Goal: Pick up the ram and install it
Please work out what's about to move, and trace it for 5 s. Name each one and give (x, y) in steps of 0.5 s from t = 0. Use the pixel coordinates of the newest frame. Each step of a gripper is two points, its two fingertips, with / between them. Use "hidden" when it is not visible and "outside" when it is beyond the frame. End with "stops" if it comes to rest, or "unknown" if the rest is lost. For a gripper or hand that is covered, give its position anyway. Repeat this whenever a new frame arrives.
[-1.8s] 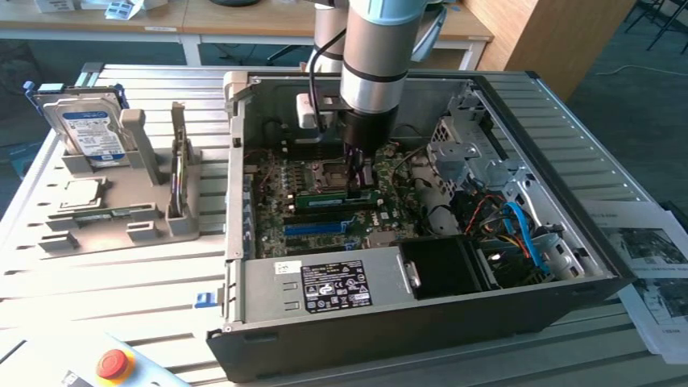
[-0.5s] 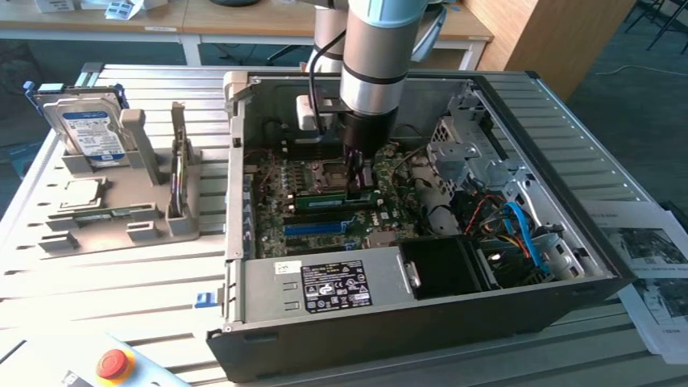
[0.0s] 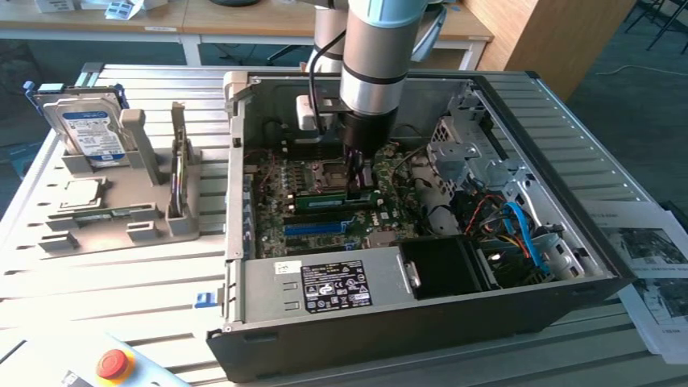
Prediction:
gripper: (351, 196)/(352, 197) (351, 195)/(352, 198) (350, 191)/(353, 202) (350, 190)/(353, 203) (350, 188)/(353, 201) (352, 182)/(355, 195) (353, 174)/(357, 187) (355, 165)/(359, 178) (357, 154)/(361, 167) (360, 141)/(364, 154) (361, 134)/(365, 147)

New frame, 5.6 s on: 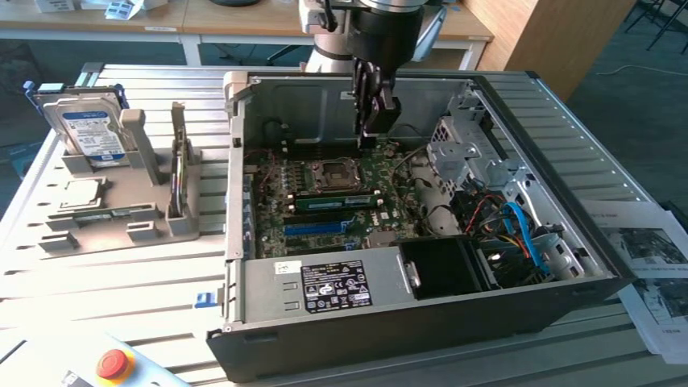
gripper: (361, 134)/(365, 147) (361, 134)/(365, 147) (361, 134)/(365, 147) (363, 139)/(364, 142) (363, 140)/(363, 140) (363, 140)/(363, 140) (363, 140)/(363, 140) (365, 140)/(365, 140) (372, 141)/(372, 141) (378, 142)/(378, 142) (384, 142)/(384, 142)

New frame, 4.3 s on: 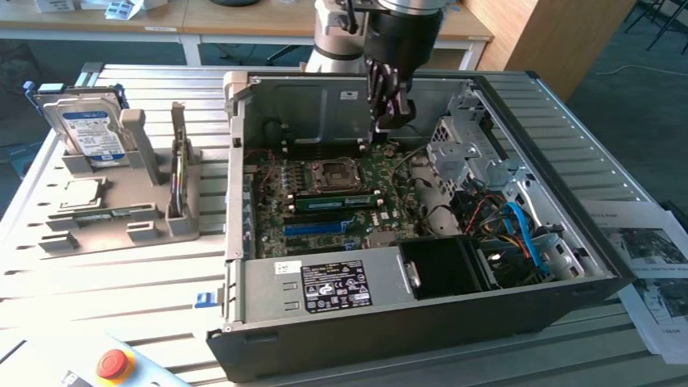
gripper: (375, 141)/(375, 142) (382, 142)/(382, 142) (388, 142)/(388, 142) (395, 142)/(395, 143) (402, 143)/(402, 143) (404, 143)/(404, 143) (403, 144)/(403, 144) (402, 149)/(402, 149) (400, 154)/(401, 154) (399, 159)/(399, 159) (397, 163)/(397, 164)

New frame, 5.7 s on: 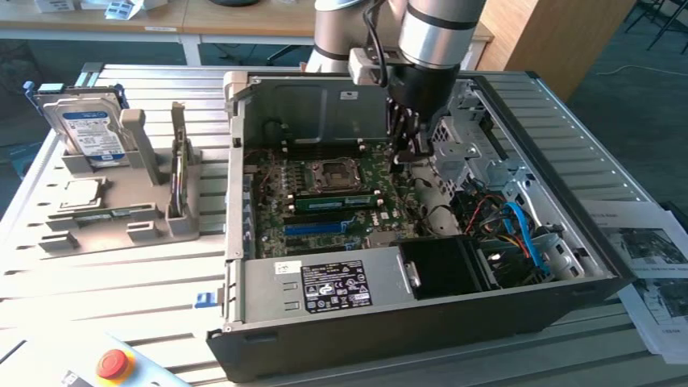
gripper: (395, 170)/(395, 170) (393, 174)/(393, 174) (391, 179)/(391, 179) (388, 184)/(388, 184) (386, 187)/(386, 188) stops

